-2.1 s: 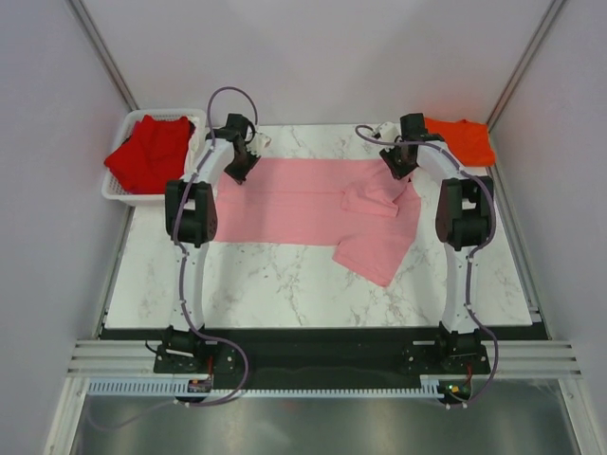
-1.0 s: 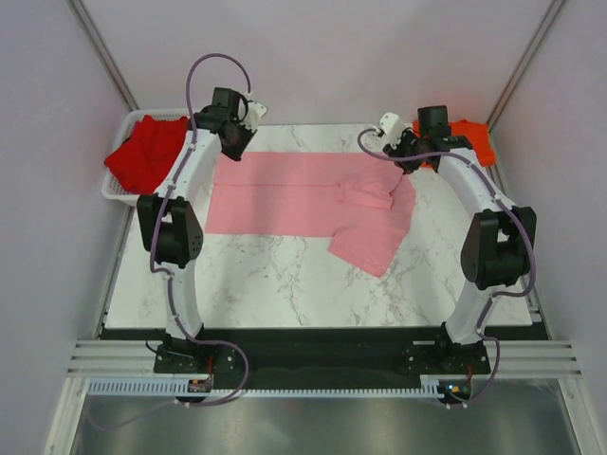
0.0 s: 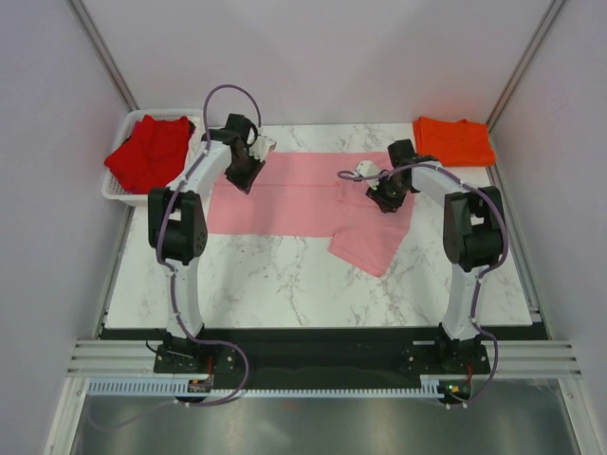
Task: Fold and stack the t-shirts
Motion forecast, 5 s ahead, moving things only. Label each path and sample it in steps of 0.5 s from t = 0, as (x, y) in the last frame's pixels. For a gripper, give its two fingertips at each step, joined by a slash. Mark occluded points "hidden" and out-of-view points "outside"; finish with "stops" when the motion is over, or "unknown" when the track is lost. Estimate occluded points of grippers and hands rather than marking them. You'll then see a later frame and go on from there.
robot's left gripper: (244, 190)/(249, 192) (251, 191)/(254, 193) (251, 190)/(255, 193) (262, 187)/(269, 191) (296, 198)/(302, 202) (294, 198)/(300, 201) (293, 197)/(299, 201) (293, 197)/(299, 201) (292, 197)/(298, 201) (276, 200)/(282, 203) (248, 202)/(255, 204)
robot's right gripper: (382, 211)/(384, 206) (383, 209)/(384, 206) (382, 202)/(383, 199) (390, 206)/(391, 204) (390, 203)/(392, 201) (387, 205)/(389, 203) (387, 206)/(387, 206) (385, 204)/(385, 204) (384, 204)/(388, 202) (358, 189)/(360, 186) (340, 200)/(342, 196)

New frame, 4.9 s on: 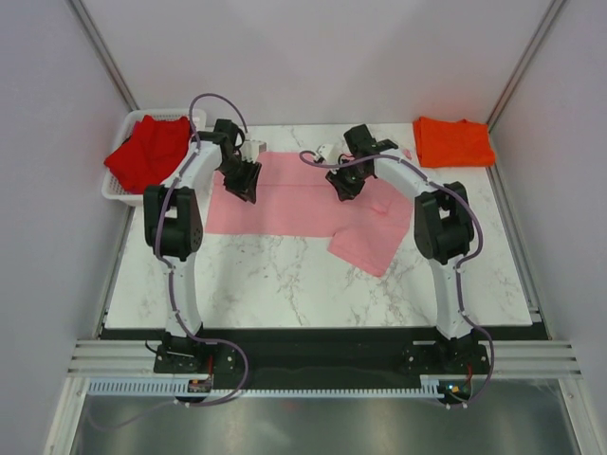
robot's left gripper: (248, 200)/(256, 202) (248, 204)/(255, 206) (248, 204)/(254, 206) (248, 203)/(255, 205) (248, 201)/(255, 203) (242, 193)/(258, 198) (243, 208)/(263, 211) (241, 212)/(254, 215) (238, 214)/(253, 217) (217, 226)/(226, 226) (209, 229)/(219, 230)
robot's right gripper: (340, 200)/(342, 196) (338, 200)/(341, 196) (338, 200)/(339, 199) (338, 196)/(338, 196) (332, 194)/(336, 187) (358, 223)/(361, 213) (384, 275)/(383, 264) (374, 283)/(373, 276) (374, 284)/(373, 278) (377, 271)/(377, 271) (378, 272)/(378, 264)

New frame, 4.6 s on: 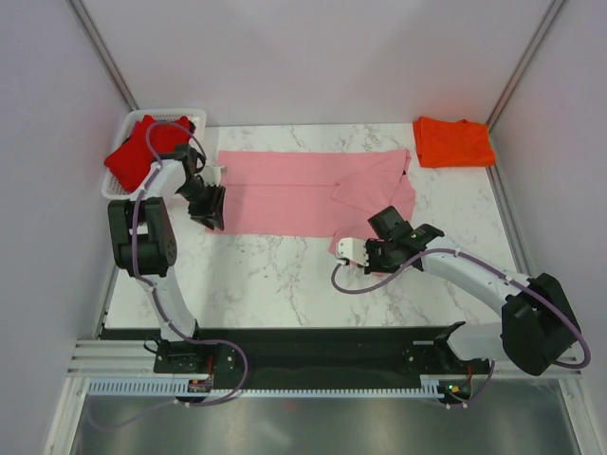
pink t-shirt: (320, 200) (320, 200) (320, 200) (320, 200) (320, 200) (320, 200) (320, 200) (319, 199) (316, 195) (315, 190) (314, 186)
robot's left gripper: (215, 228)/(223, 228) (205, 230)/(214, 230) (205, 224)/(215, 225) (205, 224)/(213, 225) (207, 228)/(212, 229) (210, 229)/(210, 229) (210, 229)/(210, 229) (211, 230)/(211, 230) (215, 217)/(215, 217) (214, 198)/(214, 198) (214, 192)/(214, 192)
robot's right gripper: (375, 267)/(375, 267) (379, 274)/(378, 266) (380, 277)/(380, 268) (382, 280)/(382, 271) (383, 281)/(383, 272) (382, 277)/(382, 267) (381, 281)/(380, 271) (380, 264)/(380, 264) (387, 211)/(387, 211) (393, 180)/(393, 180) (394, 169)/(394, 169)

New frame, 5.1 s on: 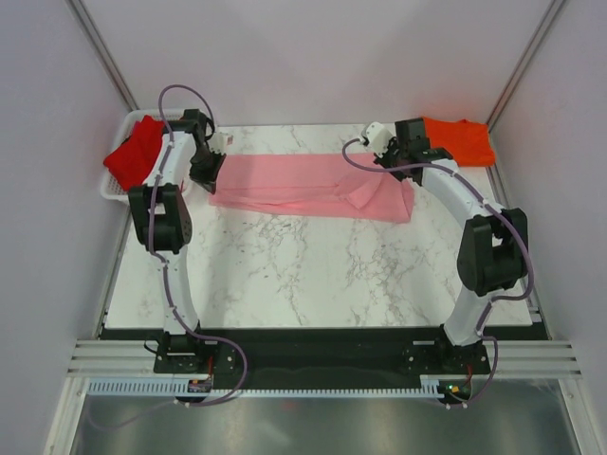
robot's left gripper: (214, 192)/(214, 192) (214, 190)/(214, 190) (221, 190)/(221, 190) (219, 185)/(219, 185) (219, 187)/(219, 187) (217, 186)/(217, 186) (213, 184)/(219, 186) (223, 187)/(226, 188) (225, 198)/(226, 198) (222, 204)/(223, 204) (222, 204)/(223, 204)
robot's right gripper: (393, 168)/(393, 168) (392, 160)/(392, 160) (389, 157)/(389, 157) (388, 152)/(388, 152) (391, 152)/(391, 152) (395, 152)/(395, 152) (395, 154)/(398, 152) (389, 165)/(397, 157) (380, 182)/(386, 174) (374, 185)/(381, 176) (364, 192)/(372, 178)

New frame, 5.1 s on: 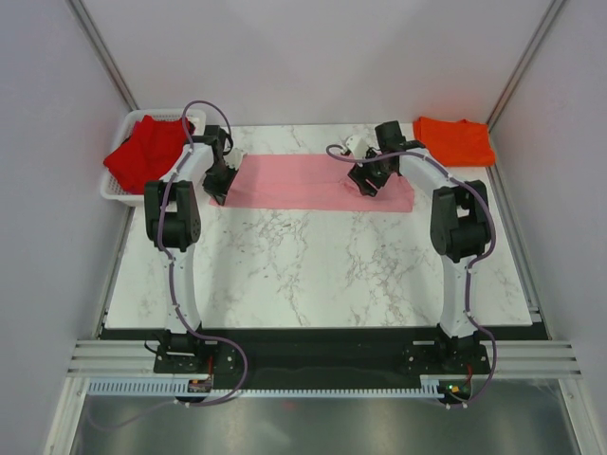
robot's left gripper: (222, 204)/(223, 204) (222, 204)/(223, 204) (222, 204)/(223, 204) (222, 203)/(223, 204) (213, 196)/(220, 207) (216, 197)/(221, 207) (217, 205)/(217, 205) (213, 227)/(213, 227) (217, 203)/(223, 214) (219, 204)/(225, 214) (220, 208)/(221, 211)
robot's right gripper: (361, 194)/(370, 179) (355, 189)/(357, 185) (353, 177)/(353, 177) (339, 164)/(346, 150) (354, 161)/(364, 148) (355, 167)/(365, 154) (355, 169)/(365, 156) (358, 169)/(368, 156) (358, 169)/(368, 157) (363, 179)/(374, 167) (364, 180)/(374, 167)

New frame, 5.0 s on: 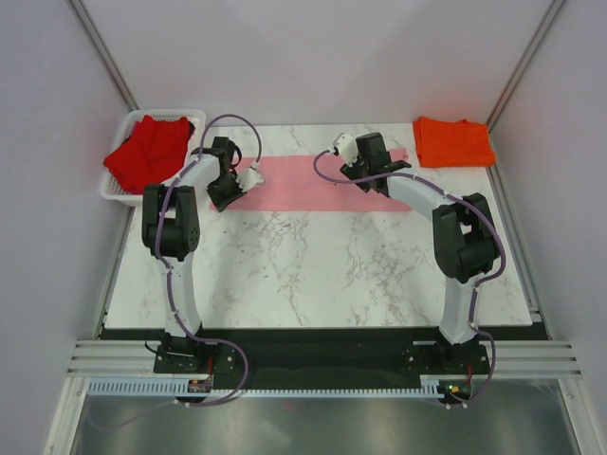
pink t-shirt: (314, 183) (311, 192) (306, 212) (304, 227) (307, 236) (310, 230) (313, 223) (317, 223) (318, 223) (321, 223) (330, 221)
robot's left gripper: (220, 208)/(221, 211) (219, 224)/(219, 224) (233, 272)/(233, 272) (254, 296)/(254, 296) (273, 307)/(273, 307) (294, 302)/(294, 302) (329, 298)/(329, 298) (339, 274)/(339, 286) (330, 282)/(331, 291) (341, 291)/(343, 298) (362, 281)/(365, 289)
robot's right gripper: (364, 180)/(374, 167) (366, 179)/(376, 166) (367, 182)/(379, 171) (355, 189)/(366, 179) (354, 192)/(365, 183) (342, 175)/(352, 167) (328, 161)/(342, 151) (347, 139)/(365, 130) (346, 165)/(362, 157) (342, 166)/(357, 159) (339, 159)/(355, 153)

